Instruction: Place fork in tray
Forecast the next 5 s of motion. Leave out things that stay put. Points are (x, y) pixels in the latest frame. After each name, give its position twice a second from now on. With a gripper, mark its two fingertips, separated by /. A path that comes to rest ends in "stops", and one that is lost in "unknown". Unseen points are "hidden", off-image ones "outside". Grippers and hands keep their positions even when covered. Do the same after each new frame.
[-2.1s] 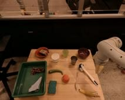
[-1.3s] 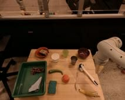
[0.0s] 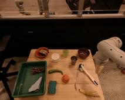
robot's right gripper: (97, 73)/(93, 58) (97, 73)/(89, 59) (93, 75)/(83, 62) (89, 77)/(77, 65) (89, 76)/(77, 65) (88, 74)/(77, 64) (87, 75)/(74, 67) (84, 76)/(72, 70) (84, 77)/(72, 71) (84, 78)/(72, 73) (82, 79)/(72, 74)

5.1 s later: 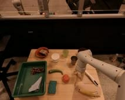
metal fork: (76, 82) (75, 82) (73, 82) (71, 81) (70, 80) (67, 79) (65, 79) (60, 78) (55, 78) (50, 78) (45, 79)
robot's right gripper: (81, 79)/(73, 75) (77, 77)/(76, 77) (76, 77)/(75, 76) (76, 75)/(75, 75) (74, 74)/(74, 74) (71, 74)/(70, 73) (70, 74)/(69, 74) (69, 74)/(68, 74) (61, 73)/(61, 73) (56, 72)/(55, 71) (49, 71)/(49, 71)

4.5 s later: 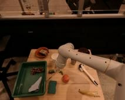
metal fork: (50, 78) (45, 79) (40, 80) (36, 82) (34, 82) stops
robot's right gripper: (56, 72)/(55, 71) (49, 71)/(49, 71) (44, 73)/(43, 73) (39, 75)/(38, 75) (37, 75)/(36, 75) (37, 74)/(36, 74) (37, 74)/(35, 74) (37, 74)/(35, 74) (37, 74)/(35, 74) (36, 74)/(35, 74) (40, 75)/(32, 73)

